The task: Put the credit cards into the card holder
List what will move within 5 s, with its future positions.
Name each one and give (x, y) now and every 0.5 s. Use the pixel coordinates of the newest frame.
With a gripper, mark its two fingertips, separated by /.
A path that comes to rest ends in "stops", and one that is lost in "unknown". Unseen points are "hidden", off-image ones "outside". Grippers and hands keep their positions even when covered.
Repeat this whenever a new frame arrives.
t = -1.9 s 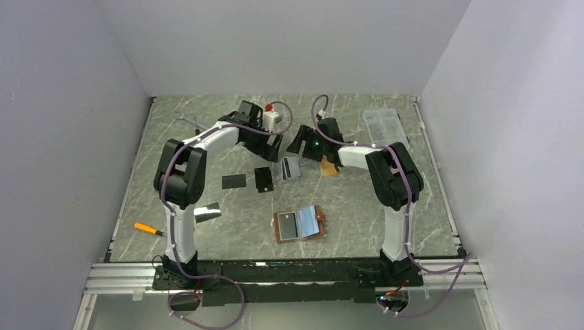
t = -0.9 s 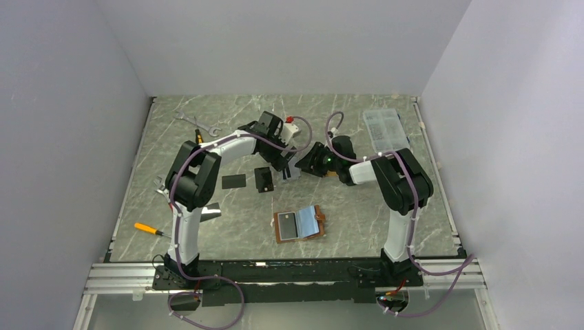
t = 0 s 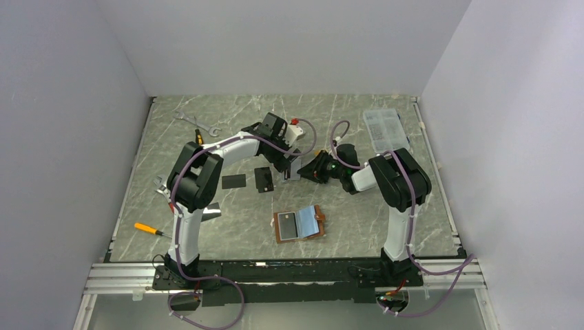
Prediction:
robot's left gripper: (273, 153)/(286, 169) (273, 153)/(287, 169) (274, 153)/(287, 169) (275, 153)/(288, 169) (266, 152)/(280, 167) (271, 164)/(282, 170) (282, 176)/(284, 177) stops

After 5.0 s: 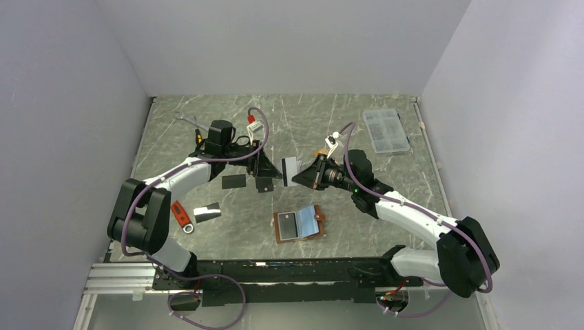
silver card with black stripe: (290, 171) (287, 170) (285, 170) (284, 170) (283, 171) (289, 177) (303, 192) (318, 211) (322, 216) stops
robot's left gripper: (279, 173)/(282, 176) (281, 169)/(282, 171) (281, 168)/(281, 168) (281, 171)/(281, 171) (279, 170)/(279, 170) (278, 170)/(278, 170) (284, 185)/(288, 188) (283, 208)/(286, 214) (286, 214)/(288, 220) stops
robot's right gripper: (293, 178)/(293, 178) (287, 179)/(287, 179) (286, 177)/(286, 177) (288, 162)/(289, 162) (286, 164)/(287, 165) (286, 168)/(286, 168) (308, 189)/(308, 189) (321, 208)/(321, 208) (325, 211)/(325, 211) (325, 214)/(325, 214) (325, 216)/(325, 216)

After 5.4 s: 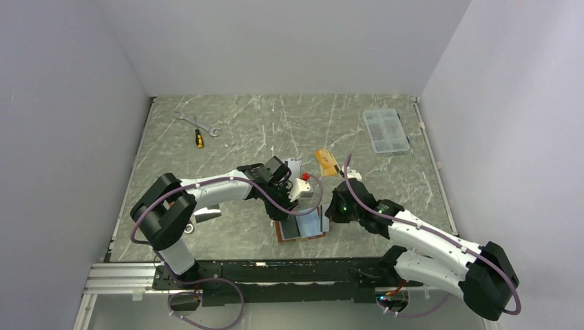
robot's left gripper: (285, 216)/(286, 221) (284, 217)/(285, 221) (284, 217)/(285, 221) (284, 218)/(285, 221) (284, 218)/(285, 221) (284, 218)/(285, 221) (284, 218)/(285, 221) (284, 218)/(284, 221) (290, 211)/(291, 215) (300, 209)/(302, 214) (299, 209)/(301, 214)

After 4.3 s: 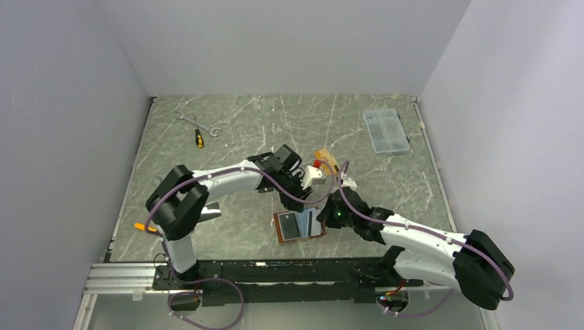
silver card with black stripe: (315, 222) (315, 223) (315, 223) (317, 223) (323, 222) (328, 221) (327, 218) (325, 214) (323, 213) (321, 221) (323, 220)
robot's right gripper: (318, 218)/(318, 218) (319, 219)/(319, 219) (318, 218)/(318, 218) (318, 218)/(318, 219) (323, 218)/(323, 218) (333, 215)/(333, 215) (332, 208)/(332, 208) (327, 201)/(327, 201) (325, 209)/(326, 209) (323, 216)/(323, 216) (323, 217)/(323, 217)

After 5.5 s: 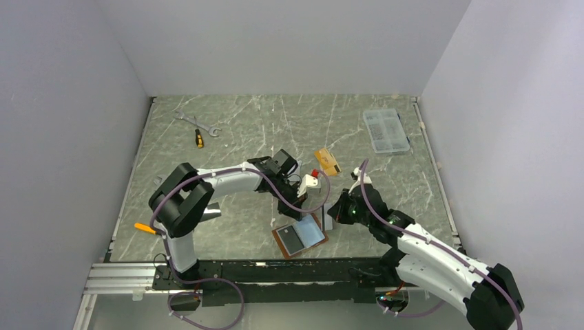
robot's left gripper: (301, 220)/(301, 220) (285, 229)/(284, 233) (286, 238)/(284, 242) (288, 230)/(287, 233) (287, 230)/(286, 232) (285, 231)/(285, 231) stops

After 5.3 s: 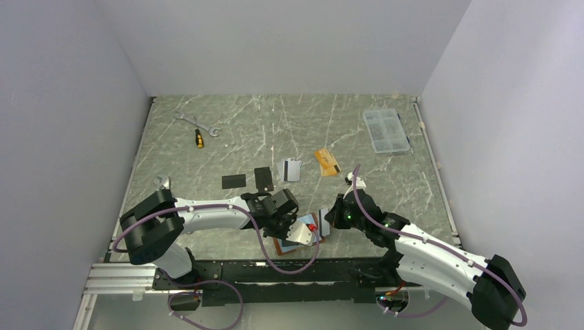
silver card with black stripe: (324, 222) (322, 223) (320, 224) (315, 224) (310, 224) (307, 223) (305, 222) (311, 231) (316, 239) stops
robot's left gripper: (282, 232)/(282, 232) (282, 232)/(282, 232) (282, 232)/(282, 232) (268, 228)/(268, 228) (263, 232)/(263, 232) (266, 226)/(266, 226) stops
robot's right gripper: (326, 216)/(326, 216) (325, 217)/(325, 217) (322, 219)/(322, 219) (316, 219)/(316, 219) (313, 218)/(313, 218) (306, 219)/(306, 219) (293, 219)/(293, 219) (299, 214)/(299, 214) (318, 231)/(318, 231) stops

